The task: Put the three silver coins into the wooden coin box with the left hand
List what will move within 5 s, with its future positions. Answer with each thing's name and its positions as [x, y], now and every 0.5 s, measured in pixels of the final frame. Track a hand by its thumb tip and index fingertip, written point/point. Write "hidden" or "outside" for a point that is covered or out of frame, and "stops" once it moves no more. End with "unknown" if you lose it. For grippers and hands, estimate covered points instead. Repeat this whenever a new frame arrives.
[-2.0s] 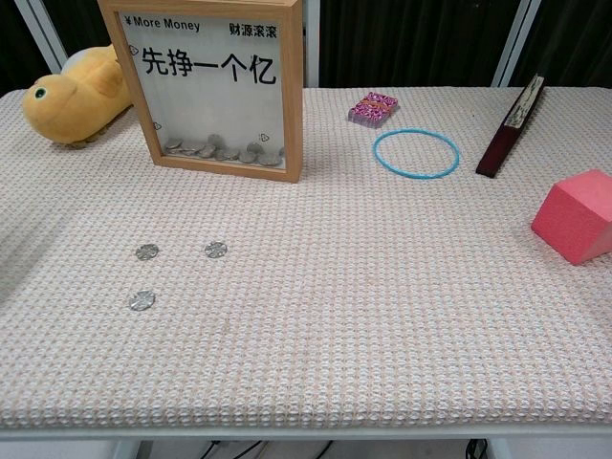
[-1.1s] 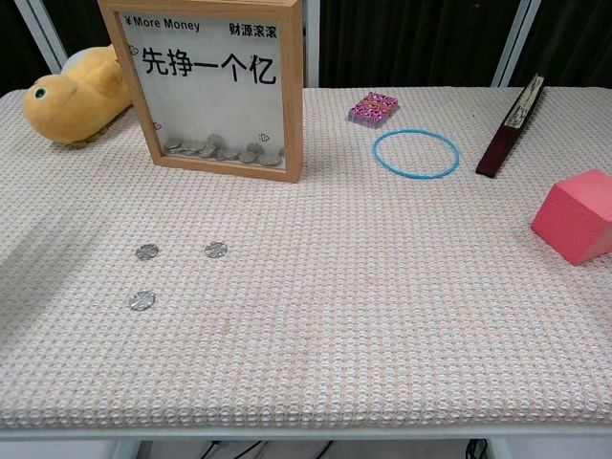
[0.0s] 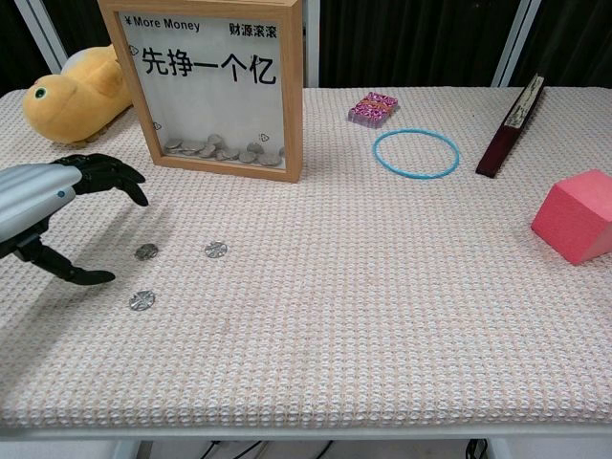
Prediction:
silver coin: [146, 251] [146, 251] [146, 251] [146, 251] [146, 252] [147, 252] [148, 250] [149, 250] [149, 247] [134, 219] [95, 161]
left robot hand: [114, 277]/[146, 204] [137, 281]/[162, 224] [135, 276]/[152, 236] [135, 271]/[149, 242] [134, 266]/[149, 245] [136, 263]/[150, 247] [140, 260]/[154, 245] [147, 254]/[153, 239] [147, 248]/[151, 235] [130, 218]/[132, 214] [88, 160]/[90, 155]

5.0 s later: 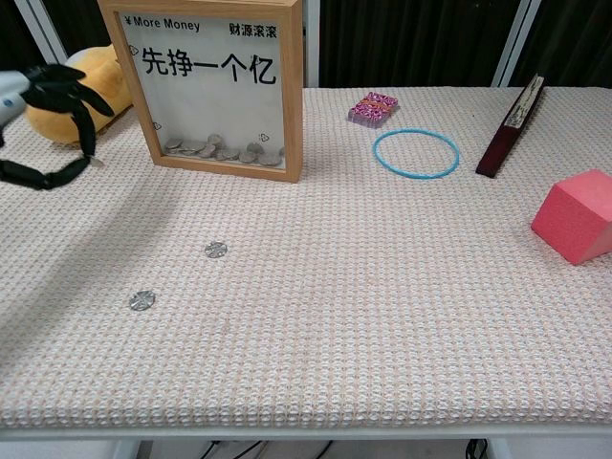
silver coin: [95, 161] [4, 9] hidden hidden hidden hidden [255, 153] stops
left robot hand: [88, 160]/[90, 155] outside outside outside [182, 0]/[188, 0] [181, 0]/[188, 0] outside [125, 174]/[156, 116] [187, 257]/[216, 209] [201, 272]/[226, 233] [206, 268]/[227, 237]

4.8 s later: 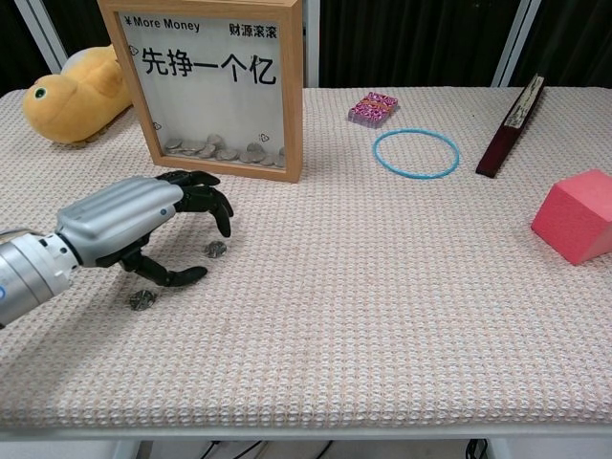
silver coin: [216, 250] [216, 250] [214, 250] [214, 249] [214, 249] [214, 250] [215, 245] [203, 216] hidden hidden hidden
left robot hand: [206, 271]/[228, 235] [208, 265]/[226, 239] [206, 262]/[224, 243] [208, 258]/[223, 246] [213, 255]/[224, 243] [216, 253]/[223, 237] [215, 246]/[220, 237] [200, 215]/[204, 210] outside outside outside

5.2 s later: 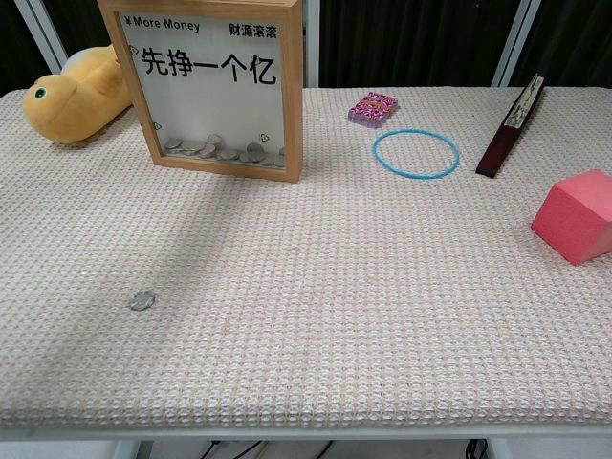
left robot hand: outside [185, 0]/[192, 0] outside [74, 56]/[107, 14] [63, 183]/[93, 141] [107, 312]/[135, 268] [117, 328]/[142, 288] [118, 321]/[144, 291] [124, 318]/[150, 296] [123, 316]/[151, 296] [127, 311]/[154, 296]

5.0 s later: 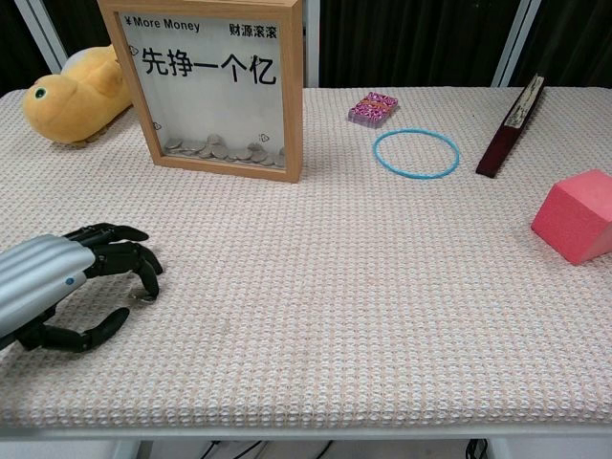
silver coin: [142, 296] [147, 294] [147, 296] [148, 296] [149, 291] [149, 287] [152, 277] [142, 231] hidden hidden hidden
left robot hand: [127, 311]/[154, 296] [137, 301]/[158, 294] [142, 301]/[167, 281] [145, 304]/[163, 280] [146, 295]/[156, 280] [145, 285]/[152, 282] [149, 275]/[154, 273] [139, 229]/[143, 227] outside outside outside

